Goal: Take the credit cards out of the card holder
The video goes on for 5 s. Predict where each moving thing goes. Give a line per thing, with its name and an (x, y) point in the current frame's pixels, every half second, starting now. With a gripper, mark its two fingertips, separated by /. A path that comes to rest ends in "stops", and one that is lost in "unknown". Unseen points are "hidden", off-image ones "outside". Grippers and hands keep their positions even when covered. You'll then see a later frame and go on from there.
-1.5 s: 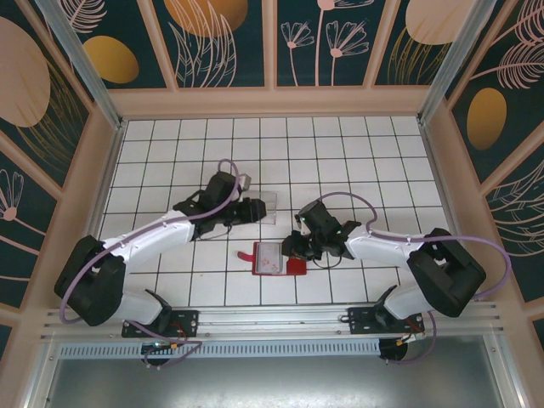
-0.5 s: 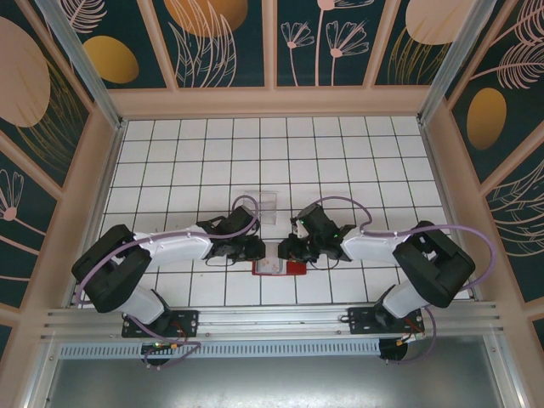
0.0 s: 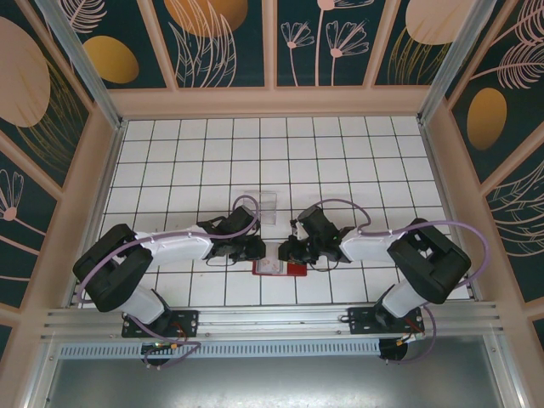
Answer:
white patterned credit card: (270, 258) (273, 259) (275, 259) (276, 259) (276, 259) (276, 259) (287, 252) (288, 225) (276, 197) (265, 180) (265, 188)
robot's left gripper: (259, 254)/(263, 253) (259, 254)/(264, 253) (258, 253)/(264, 253) (258, 254)/(263, 253) (259, 254)/(263, 253) (258, 254)/(263, 253) (257, 253)/(262, 253) (251, 255)/(256, 254) (249, 252)/(254, 251) stops
robot's right gripper: (277, 257)/(280, 258) (278, 258)/(278, 258) (283, 258)/(284, 258) (283, 258)/(287, 259) (279, 258)/(283, 259) (283, 257)/(283, 257) (293, 254)/(293, 254) (293, 219)/(293, 219) (277, 189)/(277, 189) (268, 180)/(269, 180) (266, 189)/(266, 189)

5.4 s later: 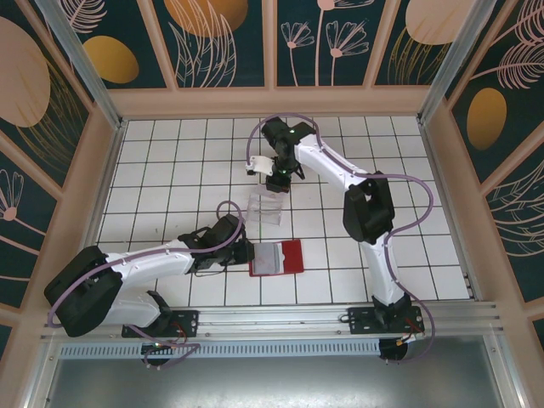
robot's left gripper: (248, 253)/(253, 252) (247, 252)/(252, 252) (247, 252)/(251, 252) (247, 253)/(251, 252) (247, 252)/(251, 252) (247, 253)/(251, 252) (247, 252)/(251, 251) (246, 242)/(250, 241) (230, 232)/(234, 230) (223, 231)/(228, 229) (223, 230)/(228, 228)
robot's right gripper: (270, 189)/(270, 188) (267, 194)/(267, 194) (267, 192)/(267, 190) (268, 191)/(268, 187) (273, 193)/(274, 183) (277, 190)/(279, 180) (274, 185)/(277, 175) (275, 189)/(282, 186) (263, 238)/(272, 236) (260, 258)/(271, 255) (256, 260)/(268, 256)

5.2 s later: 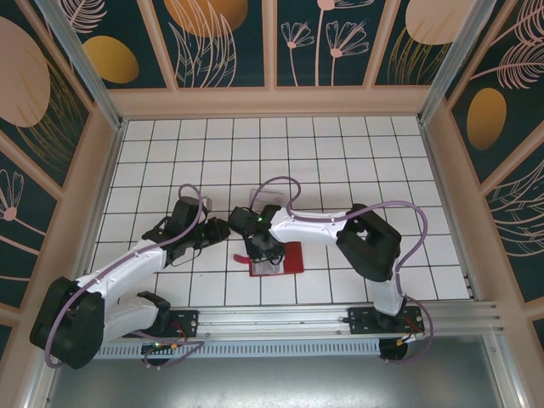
robot's left gripper: (224, 230)/(228, 228) (231, 234)/(235, 233) (249, 243)/(252, 242) (258, 251)/(260, 250) (265, 252)/(267, 251) (273, 250)/(276, 249) (280, 256)/(283, 256) (284, 252)/(287, 251) (258, 240)/(261, 239) (256, 250)/(260, 249) (255, 259)/(260, 258)
robot's right gripper: (259, 258)/(266, 257) (263, 255)/(263, 255) (271, 250)/(272, 250) (269, 255)/(271, 256) (270, 256)/(274, 257) (284, 250)/(292, 250) (294, 240)/(303, 242) (290, 239)/(298, 240) (276, 247)/(283, 249) (273, 258)/(279, 260) (273, 261)/(278, 262)

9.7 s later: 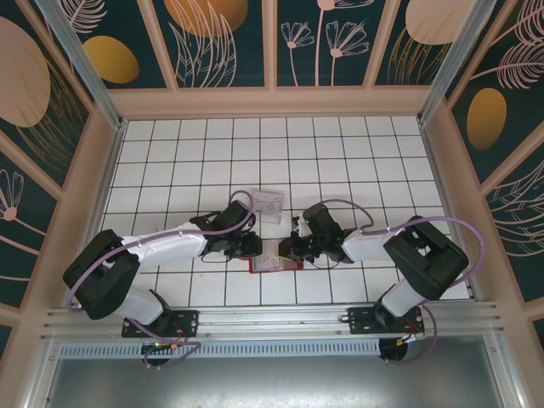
white patterned credit card: (269, 255) (269, 255) (273, 254) (273, 238) (272, 211) (270, 185) (270, 189) (271, 196) stops
robot's left gripper: (254, 250)/(260, 250) (251, 252)/(263, 251) (250, 252)/(260, 252) (250, 253)/(258, 253) (247, 251)/(256, 251) (246, 244)/(255, 244) (245, 245)/(254, 245) (243, 246)/(253, 245) (243, 246)/(252, 245) (240, 244)/(250, 243) (231, 237)/(241, 235)
robot's right gripper: (276, 254)/(276, 254) (276, 254)/(277, 254) (279, 253)/(279, 254) (286, 245)/(286, 245) (287, 211)/(287, 211) (275, 184)/(275, 184) (274, 191)/(274, 191) (275, 192)/(275, 191) (275, 194)/(275, 194) (275, 187)/(276, 180) (269, 191)/(274, 186)

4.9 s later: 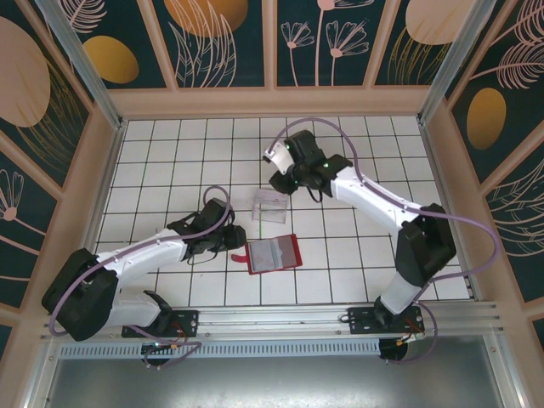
robot's left gripper: (233, 239)/(243, 237) (222, 233)/(231, 230) (218, 230)/(227, 227) (217, 231)/(227, 227) (219, 231)/(228, 228) (230, 234)/(238, 232) (229, 233)/(238, 230) (224, 229)/(233, 227) (232, 235)/(240, 233) (241, 239)/(244, 238) (248, 249)/(251, 249)
robot's right gripper: (273, 180)/(278, 174) (253, 233)/(259, 230) (256, 256)/(267, 252) (253, 257)/(266, 251) (258, 254)/(260, 253) (259, 249)/(259, 249) (253, 256)/(265, 252) (257, 260)/(268, 255) (264, 256)/(265, 255) (259, 249)/(260, 249) (259, 249)/(263, 249)

